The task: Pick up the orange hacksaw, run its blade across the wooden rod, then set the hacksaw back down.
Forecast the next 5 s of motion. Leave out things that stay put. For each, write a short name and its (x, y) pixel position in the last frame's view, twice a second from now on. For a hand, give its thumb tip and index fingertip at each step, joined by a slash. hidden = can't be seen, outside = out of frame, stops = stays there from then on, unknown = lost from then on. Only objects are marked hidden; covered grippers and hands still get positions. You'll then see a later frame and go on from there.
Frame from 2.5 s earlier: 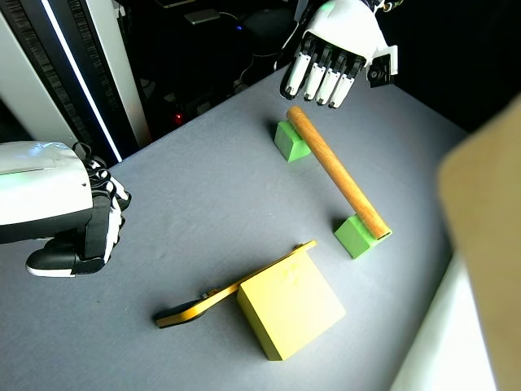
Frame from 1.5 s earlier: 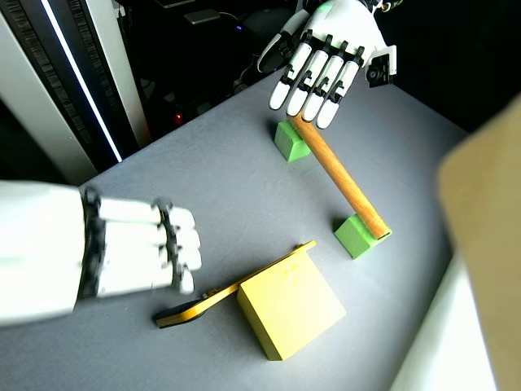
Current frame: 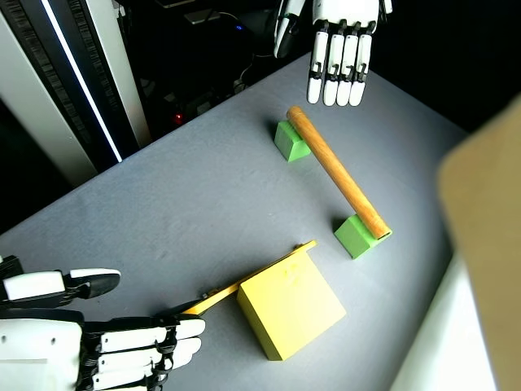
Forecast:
orange hacksaw: (232, 287) (232, 287) (232, 287) (232, 287) (232, 287) (232, 287) (232, 287) (232, 287) (229, 281) (225, 263) (232, 240)
left white robot hand: (119, 277)/(204, 326) (130, 283)/(205, 339) (149, 285)/(218, 344) (171, 277)/(237, 335) (189, 268)/(253, 324) (199, 271)/(258, 325) (201, 273)/(259, 327) (206, 282)/(259, 326) (211, 282)/(240, 294) (213, 261)/(235, 263) (222, 235)/(242, 236)
right white robot hand: (277, 56)/(312, 102) (263, 53)/(297, 101) (257, 60)/(289, 109) (259, 70)/(289, 119) (261, 77)/(289, 125) (254, 77)/(282, 125) stops

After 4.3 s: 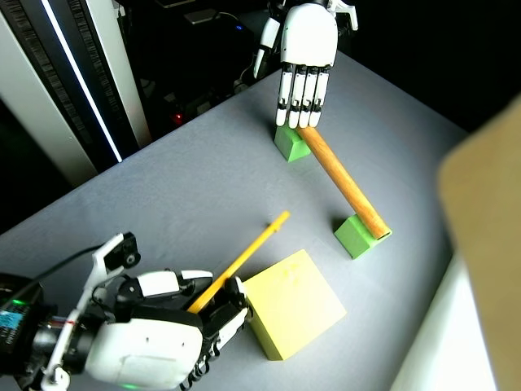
orange hacksaw: (227, 276) (222, 244) (247, 234) (273, 225) (298, 216) (308, 198) (318, 180) (323, 174) (332, 164) (336, 157) (320, 167)
left white robot hand: (212, 276)/(235, 279) (214, 238)/(234, 239) (235, 230)/(253, 232) (255, 222)/(273, 226) (276, 214)/(293, 220) (290, 196)/(307, 200) (305, 177)/(320, 179) (305, 173)/(319, 175) (310, 166)/(324, 168) (315, 159)/(329, 162) (300, 169)/(313, 172)

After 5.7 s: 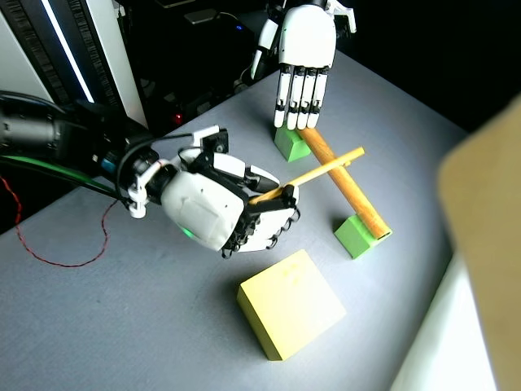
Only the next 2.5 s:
orange hacksaw: (299, 182) (269, 199) (240, 217) (228, 227) (231, 247) (234, 259)
left white robot hand: (279, 182)/(291, 187) (247, 198)/(258, 202) (215, 214)/(225, 217) (202, 216)/(222, 238) (203, 198)/(229, 263) (197, 167)/(255, 230)

